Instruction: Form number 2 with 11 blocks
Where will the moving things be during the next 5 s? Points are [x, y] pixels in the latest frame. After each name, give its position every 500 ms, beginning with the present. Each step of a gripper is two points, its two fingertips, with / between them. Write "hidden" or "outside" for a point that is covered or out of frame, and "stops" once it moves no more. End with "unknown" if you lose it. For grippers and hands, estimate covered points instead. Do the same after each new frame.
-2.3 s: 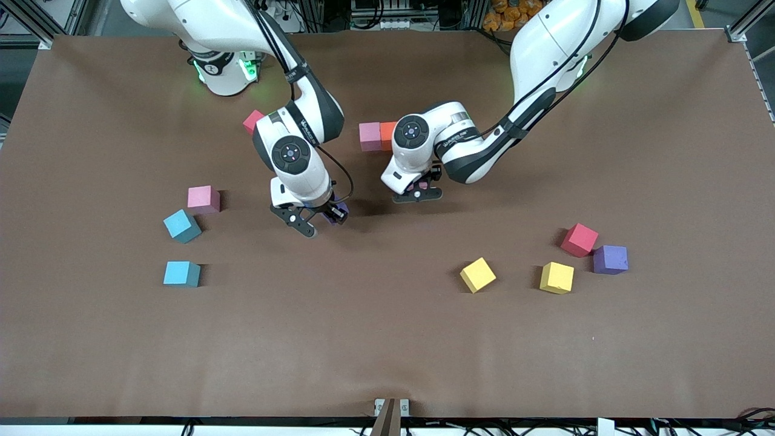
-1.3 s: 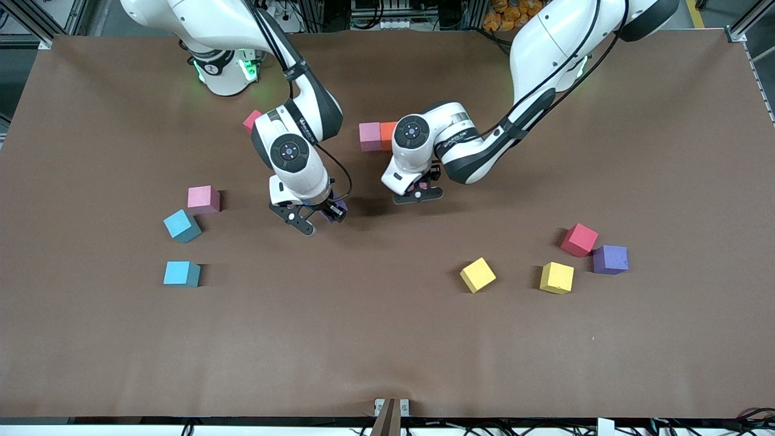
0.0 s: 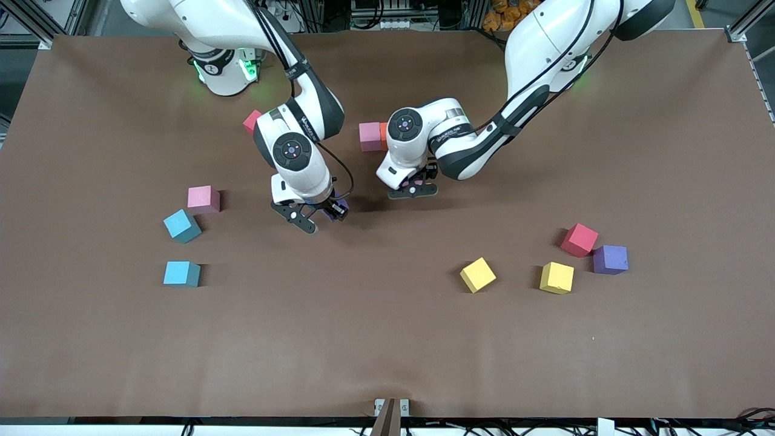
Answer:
purple block: [335, 208] [335, 208] [335, 208] [335, 208] [335, 208] [338, 207] [346, 202] [360, 196] [375, 189] [384, 184] [388, 182]
robot's left gripper: [403, 182]/[421, 181] [404, 182]/[422, 180] [404, 182]/[422, 180] [404, 182]/[422, 180] [403, 181]/[432, 177] [400, 184]/[430, 180] [402, 192]/[434, 187] [430, 216]/[463, 206] [452, 249]/[485, 238] [460, 258]/[494, 251] [466, 262]/[500, 255]
robot's right gripper: [321, 205]/[336, 215] [321, 205]/[336, 215] [321, 205]/[336, 216] [320, 205]/[336, 216] [320, 205]/[336, 215] [322, 204]/[338, 215] [333, 198]/[347, 211] [356, 189]/[365, 203] [370, 185]/[377, 201] [374, 174]/[380, 190] [379, 172]/[385, 189]

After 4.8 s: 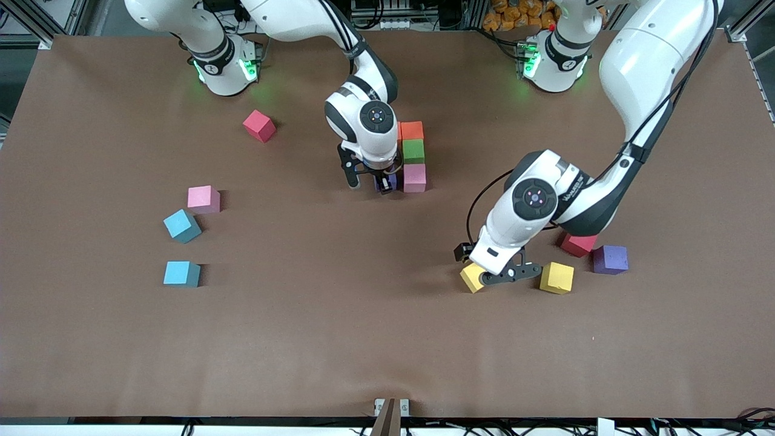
yellow block: [477, 275] [477, 275] [477, 275] [477, 275] [477, 275] [477, 275] hidden hidden hidden hidden [454, 272]
robot's left gripper: [464, 260]/[498, 253] [472, 266]/[506, 261] [473, 268]/[507, 263] [467, 273]/[499, 265] [468, 276]/[500, 266] [466, 278]/[498, 269] [467, 282]/[498, 271] [469, 283]/[499, 271] [464, 279]/[491, 269] [464, 277]/[482, 270] [450, 273]/[469, 267]
robot's right gripper: [376, 172]/[382, 188] [381, 173]/[386, 190] [380, 174]/[386, 190] [381, 175]/[387, 192] [382, 174]/[388, 193] [381, 169]/[390, 195] [379, 168]/[388, 195] [368, 174]/[380, 201] [325, 190]/[345, 214] [250, 213]/[280, 231] [188, 228]/[223, 234]

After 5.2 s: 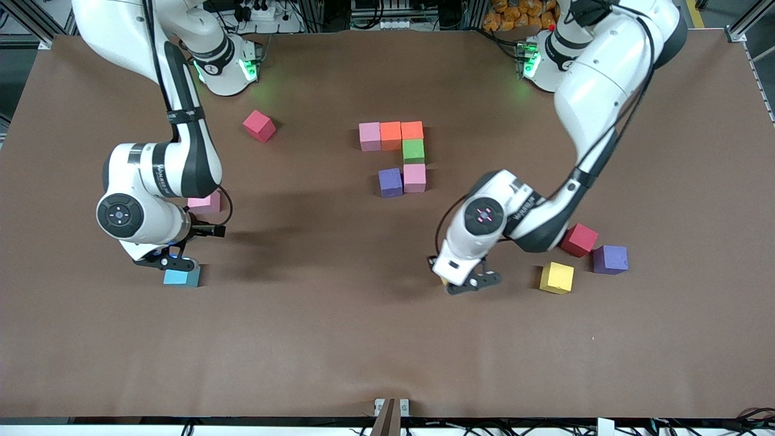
yellow block: [454, 272] hidden [381, 226] [367, 213] [355, 201] [354, 196] [357, 192] [361, 189] [366, 187] stops
robot's left gripper: [441, 269]/[460, 264] [398, 241]/[419, 243] [374, 216]/[391, 228] [369, 208]/[380, 226] [355, 192]/[360, 209] [353, 187]/[356, 204] [358, 182]/[359, 199] [364, 176]/[364, 194] stops
robot's right gripper: [182, 226]/[217, 231] [167, 225]/[202, 221] [168, 223]/[200, 217] [154, 236]/[186, 222] [162, 239]/[192, 224] [165, 240]/[195, 224] [163, 239]/[192, 222] [166, 238]/[193, 221] [170, 237]/[196, 221] [177, 235]/[193, 225] [178, 238]/[195, 228]

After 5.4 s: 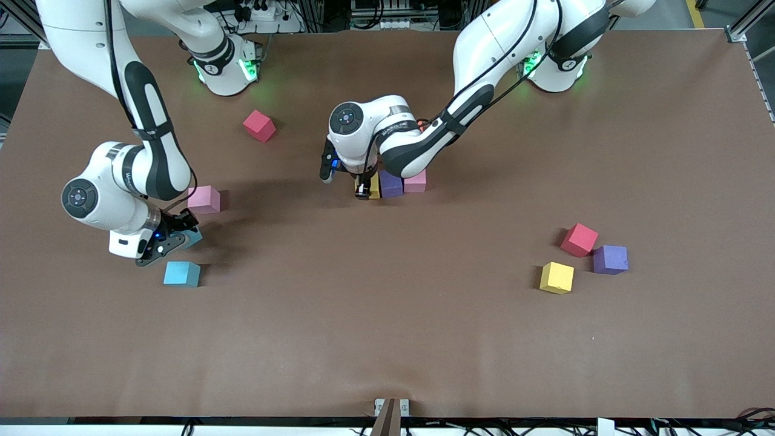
light blue block: [185, 233] [185, 233] [188, 234] [191, 235] [194, 236] [216, 233] [242, 227] [271, 223] [309, 225] [349, 225] [376, 220]
robot's left gripper: [369, 177]/[367, 194] [371, 176]/[369, 193] [371, 176]/[369, 193] [372, 169]/[368, 197] [372, 170]/[368, 198] [373, 166]/[370, 195] [380, 164]/[381, 195] [412, 191]/[424, 223] [482, 234]/[507, 265] [543, 256]/[577, 283] [580, 267]/[621, 286]
robot's right gripper: [177, 239]/[194, 229] [178, 239]/[195, 229] [178, 240]/[195, 230] [178, 241]/[195, 231] [186, 241]/[203, 232] [207, 239]/[225, 232] [233, 231]/[252, 227] [260, 225]/[279, 222] [301, 222]/[320, 221] [340, 227]/[358, 226] [362, 218]/[380, 215]

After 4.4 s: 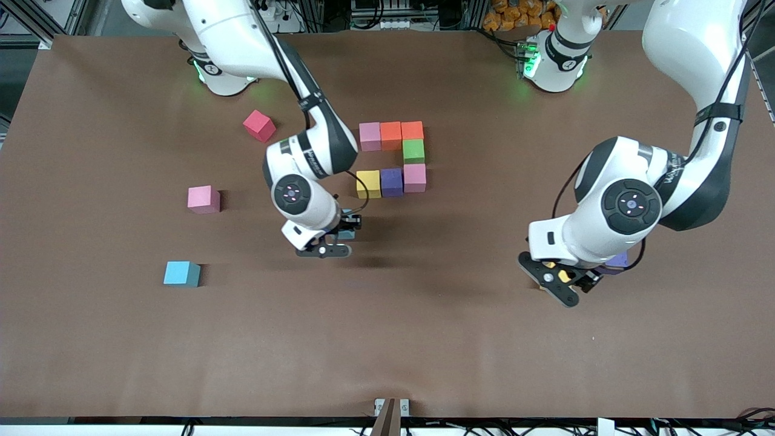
light blue block: [341, 226] [371, 221] [377, 218] [377, 216] [375, 214] [374, 212] [373, 209] [371, 206] stops
robot's left gripper: [535, 253]/[567, 281] [579, 266]/[619, 287] [567, 277]/[608, 289] [565, 284]/[604, 294] [555, 285]/[592, 294] [552, 285]/[589, 294] [551, 282]/[587, 288] [548, 279]/[583, 283] [545, 277]/[579, 281] stops
robot's right gripper: [332, 227]/[351, 227] [362, 218]/[379, 216] [362, 218]/[380, 214] [363, 216]/[381, 214] [360, 213]/[379, 211] [360, 213]/[378, 211] [362, 210]/[380, 207] [359, 207]/[377, 205] [357, 207]/[379, 204] [352, 208]/[383, 204] [342, 213]/[375, 211]

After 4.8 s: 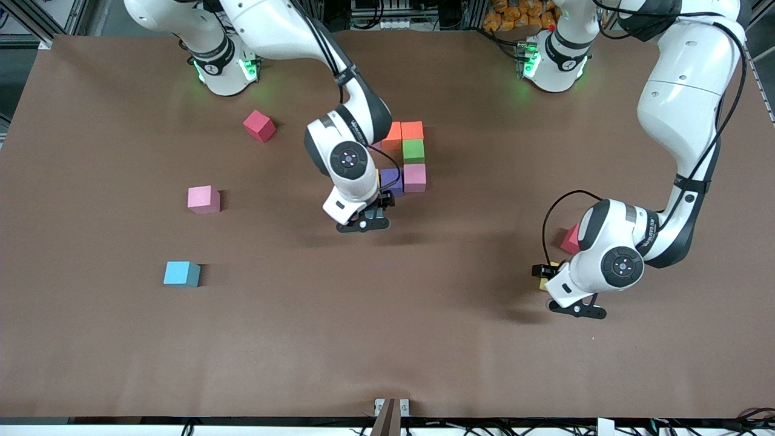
yellow block: [557, 277] [555, 277] [537, 276] hidden hidden hidden hidden hidden hidden hidden hidden
robot's left gripper: [541, 275]/[574, 280] [541, 276]/[570, 280] [529, 276]/[549, 280] [487, 276]/[507, 281] [440, 272]/[459, 274] [396, 263]/[416, 261] [377, 250]/[396, 246] [367, 243]/[386, 239] [365, 241]/[383, 238] [358, 231]/[376, 229] [364, 231]/[383, 229]
robot's right gripper: [351, 210]/[382, 207] [308, 229]/[341, 231] [251, 251]/[284, 257] [167, 268]/[200, 271] [144, 280]/[177, 281] [155, 283]/[188, 282] [163, 278]/[195, 277] [166, 274]/[198, 273] [169, 272]/[198, 271] [177, 272]/[197, 271] [187, 273]/[206, 273]

